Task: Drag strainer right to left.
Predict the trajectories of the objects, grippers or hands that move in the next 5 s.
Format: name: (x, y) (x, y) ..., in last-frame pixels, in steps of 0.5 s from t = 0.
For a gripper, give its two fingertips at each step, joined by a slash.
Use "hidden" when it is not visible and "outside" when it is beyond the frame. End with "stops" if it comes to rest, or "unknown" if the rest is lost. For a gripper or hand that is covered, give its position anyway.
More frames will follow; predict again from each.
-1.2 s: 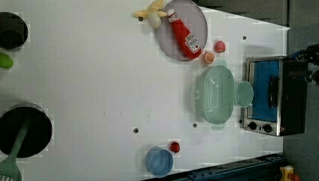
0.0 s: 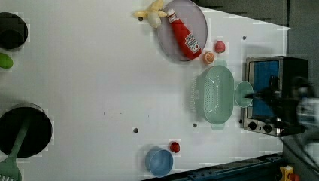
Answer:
green oval strainer: (215, 95) (215, 95) (213, 95) (211, 95) (203, 95) (193, 96) (181, 96) (169, 96) (157, 93) (143, 94) (131, 95)
black robot gripper: (244, 96)/(255, 120) (215, 89)/(220, 110) (205, 87)/(208, 107) (201, 88)/(202, 108) (192, 89)/(194, 110) (181, 88)/(182, 110) (167, 87)/(168, 110) (154, 85)/(155, 109) (141, 81)/(142, 106) (126, 82)/(127, 108) (113, 84)/(113, 110)

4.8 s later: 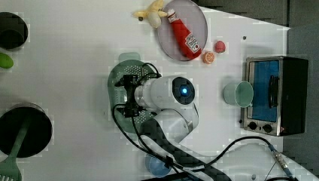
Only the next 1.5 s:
black robot gripper: (115, 85)/(116, 110) (111, 82)/(110, 109) (139, 70)/(144, 98) (166, 59)/(177, 88)

